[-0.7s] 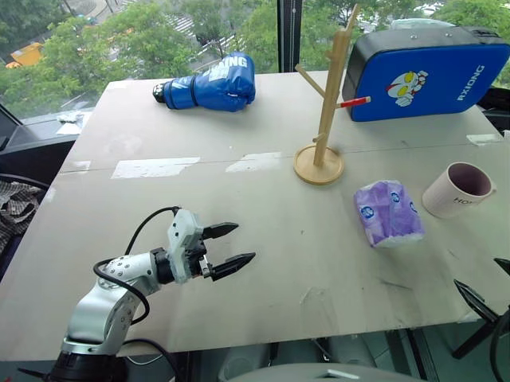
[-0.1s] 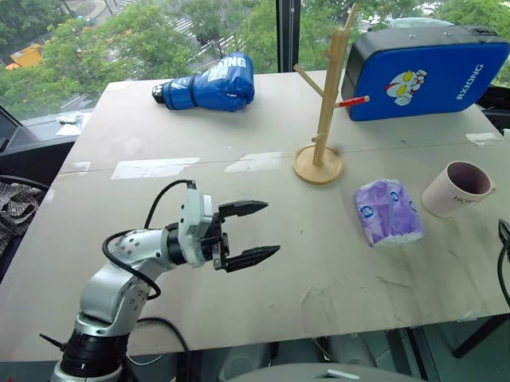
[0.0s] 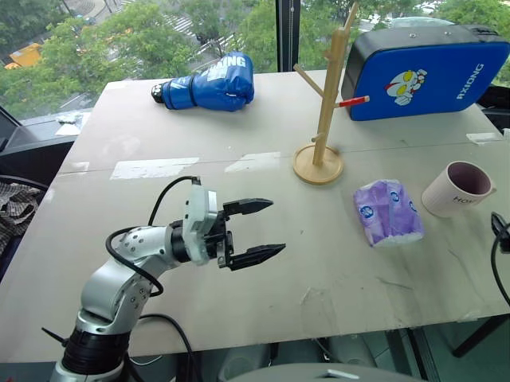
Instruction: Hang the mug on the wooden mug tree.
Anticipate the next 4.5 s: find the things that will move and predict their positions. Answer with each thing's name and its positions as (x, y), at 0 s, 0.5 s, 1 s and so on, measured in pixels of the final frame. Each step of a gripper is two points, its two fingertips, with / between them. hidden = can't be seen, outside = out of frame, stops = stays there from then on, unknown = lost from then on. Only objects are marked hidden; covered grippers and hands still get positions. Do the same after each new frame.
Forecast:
pink mug: (457, 190) (448, 185) (440, 180) (439, 179) (438, 179) (423, 164) (396, 138) (364, 116) (348, 126) (338, 132)
left gripper: (273, 202)/(285, 245) (276, 205)/(291, 249) (280, 208)/(296, 254) (283, 209)/(301, 256) (285, 208)/(303, 255) (281, 198)/(303, 240) (273, 180)/(300, 216) (259, 168)/(288, 195) (235, 170)/(263, 201) (220, 172)/(249, 205)
right gripper: (492, 213)/(508, 205) (467, 205)/(494, 199) (444, 199)/(479, 193) (443, 200)/(475, 193) (446, 199)/(469, 188) (435, 178)/(449, 162) (416, 144)/(424, 126) (390, 114)/(394, 95) (373, 116)/(373, 89) (362, 117)/(360, 85)

